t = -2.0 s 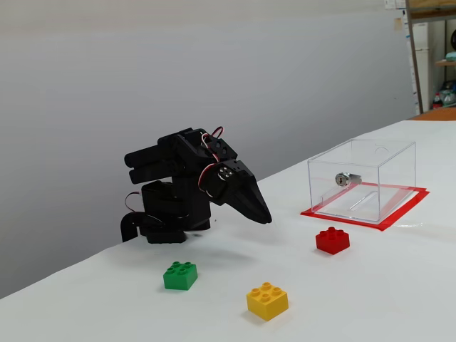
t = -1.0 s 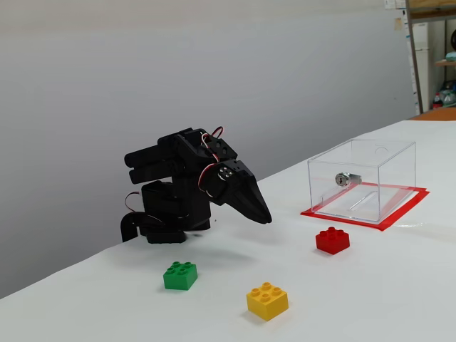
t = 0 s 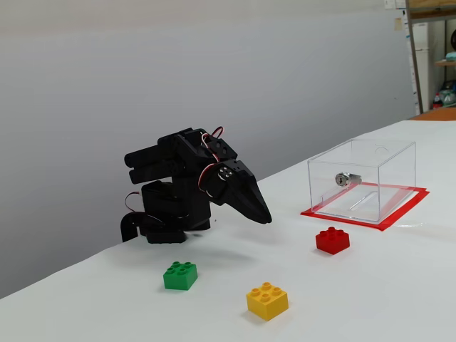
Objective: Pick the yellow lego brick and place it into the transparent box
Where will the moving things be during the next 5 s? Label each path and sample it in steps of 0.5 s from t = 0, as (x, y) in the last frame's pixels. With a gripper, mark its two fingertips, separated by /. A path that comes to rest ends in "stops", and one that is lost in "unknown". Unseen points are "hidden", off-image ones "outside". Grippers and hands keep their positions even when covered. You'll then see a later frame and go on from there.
gripper: (264, 237)/(264, 237) (264, 237)/(264, 237) (264, 237)/(263, 237) (260, 206)/(260, 206) (245, 195)/(244, 196) (223, 193)/(222, 194) (216, 209)/(196, 214) (221, 233)/(197, 238) (233, 251)/(211, 257) (253, 252)/(213, 265) (261, 268)/(222, 284)

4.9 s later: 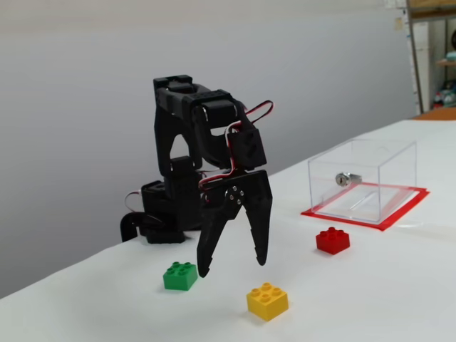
yellow lego brick: (267, 301) (267, 302) (267, 302) (266, 302) (266, 303) (267, 304) (269, 302) (271, 299) (276, 258) (292, 207) (310, 155)
gripper: (260, 265)/(221, 281) (261, 275)/(222, 292) (271, 274)/(233, 291) (273, 288)/(236, 306) (275, 298)/(239, 318) (275, 298)/(241, 317) (275, 299)/(261, 307) (275, 299)/(262, 307) (280, 261)/(266, 267) (298, 200)/(286, 203) (312, 151)/(304, 153)

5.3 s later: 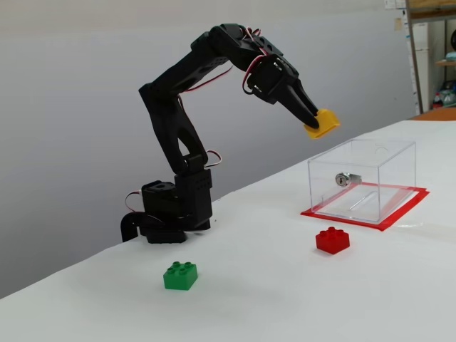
yellow lego brick: (321, 124) (341, 109) (346, 99) (353, 103) (356, 109) (359, 120) (366, 175) (377, 195) stops
gripper: (324, 129)/(319, 130) (339, 114)/(339, 114) (342, 102)/(346, 101) (348, 106)/(354, 106) (352, 108)/(359, 108) (351, 112)/(358, 112) (351, 112)/(363, 113) (351, 112)/(363, 113) (353, 113)/(365, 113) (360, 104)/(361, 104) (336, 109)/(335, 110)

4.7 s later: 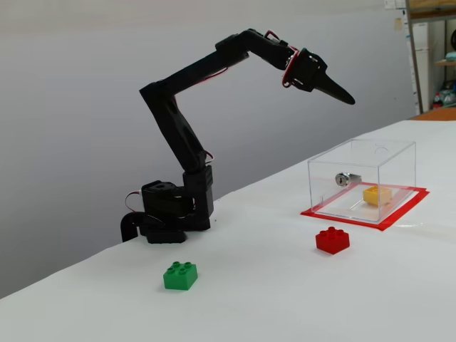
gripper: (353, 104)/(354, 104) (325, 123)/(324, 123) (283, 158)/(281, 159) (261, 195)/(258, 196) (262, 217)/(259, 219) (264, 234)/(262, 236) stops

